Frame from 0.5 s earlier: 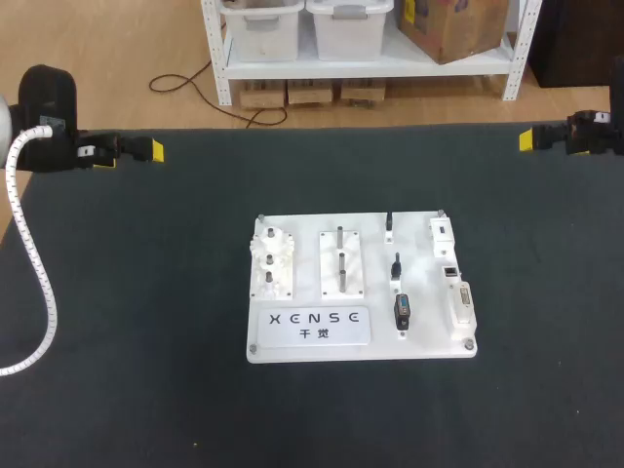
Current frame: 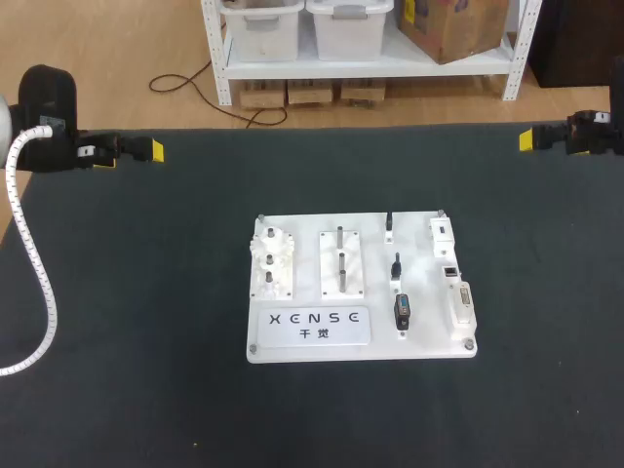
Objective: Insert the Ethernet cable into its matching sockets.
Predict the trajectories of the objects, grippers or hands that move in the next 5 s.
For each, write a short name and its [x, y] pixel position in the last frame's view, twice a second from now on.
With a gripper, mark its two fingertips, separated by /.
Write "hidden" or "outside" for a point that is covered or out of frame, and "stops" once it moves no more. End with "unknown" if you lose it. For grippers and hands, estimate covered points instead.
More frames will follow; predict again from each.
robot's left gripper: [114, 161]/[158, 155] [150, 152]/[191, 162] [211, 183]/[231, 216] [255, 195]/[257, 238] [265, 203]/[270, 250] stops
robot's right gripper: [523, 145]/[567, 148] [523, 145]/[567, 148] [523, 145]/[567, 148] [523, 145]/[567, 148] [523, 145]/[567, 148] [523, 145]/[566, 148] [464, 162]/[512, 167] [411, 195]/[471, 197] [385, 243]/[449, 237] [373, 264]/[435, 258] [373, 271]/[432, 266]

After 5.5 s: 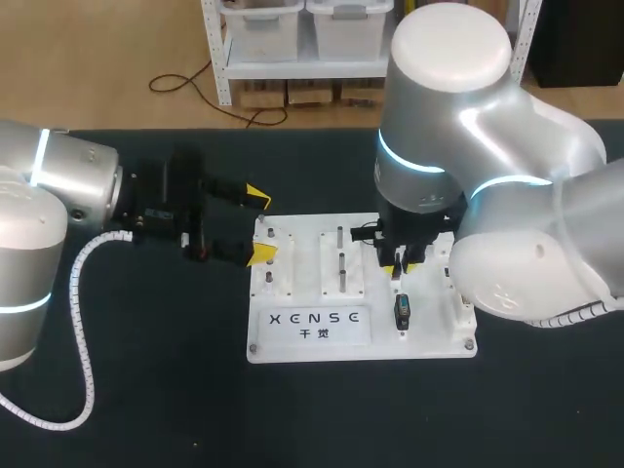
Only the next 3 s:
black Ethernet plug: [396, 267] [398, 259] [430, 239] [450, 253] [455, 258] stops
robot's right gripper: [392, 270]/[407, 268] [394, 264]/[402, 263] [425, 242]/[433, 241] [446, 255]/[454, 255] [453, 261]/[461, 260] [454, 262]/[462, 261] [449, 260]/[457, 259]

